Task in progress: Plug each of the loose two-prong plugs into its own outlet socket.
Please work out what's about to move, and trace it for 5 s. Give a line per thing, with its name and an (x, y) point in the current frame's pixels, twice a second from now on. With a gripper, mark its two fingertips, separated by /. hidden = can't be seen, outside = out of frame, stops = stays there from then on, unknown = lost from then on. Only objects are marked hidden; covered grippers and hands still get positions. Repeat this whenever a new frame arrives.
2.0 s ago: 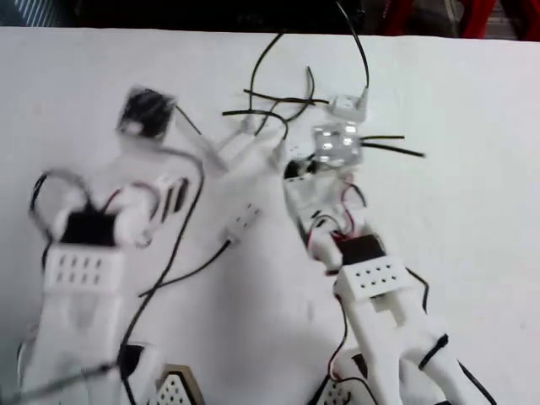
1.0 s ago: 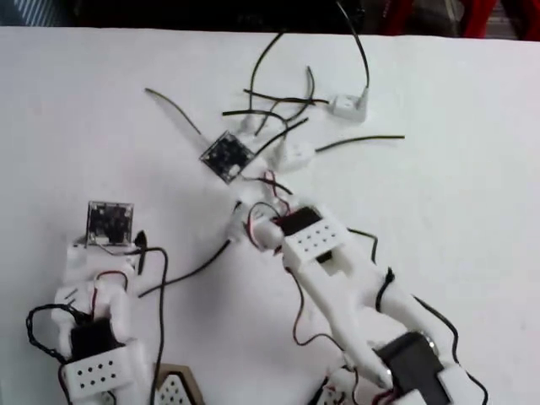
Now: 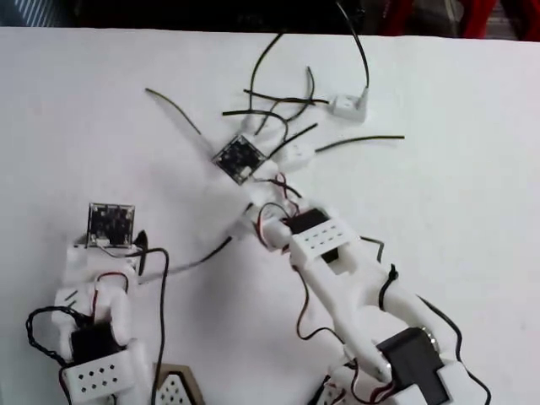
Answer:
left gripper: (112, 230)/(142, 230) (112, 231)/(143, 232) (112, 231)/(143, 232) (119, 226)/(154, 226) (125, 220)/(166, 220) (132, 215)/(178, 213) (148, 228)/(191, 234) (147, 225)/(191, 230) (138, 208)/(184, 208) stops
right gripper: (249, 205)/(262, 197) (246, 192)/(260, 183) (251, 202)/(267, 193) (231, 222)/(244, 212) (210, 243)/(222, 230) (189, 264)/(200, 249) (181, 274)/(193, 259) (205, 256)/(218, 244) (249, 211)/(265, 202) (254, 209)/(270, 201) (259, 207)/(275, 199)

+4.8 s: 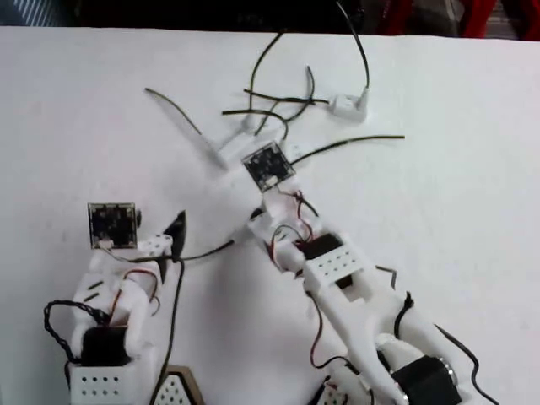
left gripper: (139, 209)/(185, 210) (134, 211)/(179, 211) (126, 212)/(172, 210) (117, 217)/(162, 211) (112, 219)/(157, 213) stops

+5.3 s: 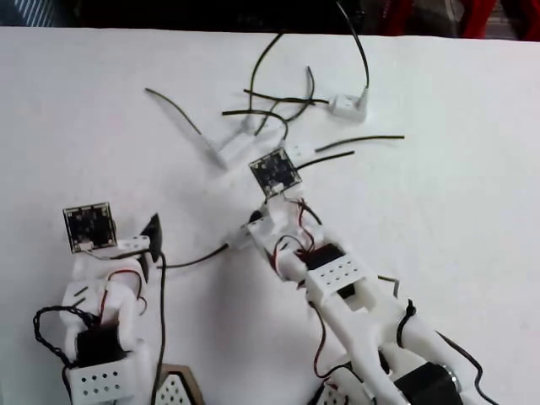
right gripper: (255, 211)/(271, 202) (251, 207)/(267, 199) (254, 216)/(269, 208) (253, 217)/(268, 208) (257, 223)/(272, 215) (262, 229)/(278, 221) (265, 231)/(281, 224) (264, 231)/(280, 223) (263, 229)/(279, 221) (267, 232)/(283, 224) (260, 235)/(275, 227)

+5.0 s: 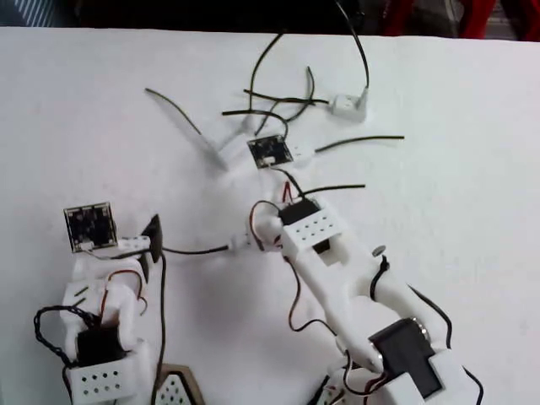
white outlet socket with black cable: (251, 240) (265, 211) (275, 188) stops
left gripper: (112, 219)/(157, 213) (112, 219)/(157, 213) (112, 219)/(157, 213) (113, 221)/(157, 215) (116, 225)/(160, 219) (120, 229)/(165, 224) (122, 230)/(167, 226) (132, 240)/(173, 241) (138, 260)/(163, 261) (147, 275)/(165, 277) (148, 278)/(164, 281)
right gripper: (260, 235)/(275, 227) (270, 202)/(286, 195) (280, 175)/(298, 169) (288, 174)/(319, 168) (297, 175)/(341, 168) (311, 183)/(358, 178) (330, 226)/(375, 224) (329, 259)/(363, 256) (330, 272)/(347, 272) (331, 278)/(344, 279) (332, 278)/(343, 279)

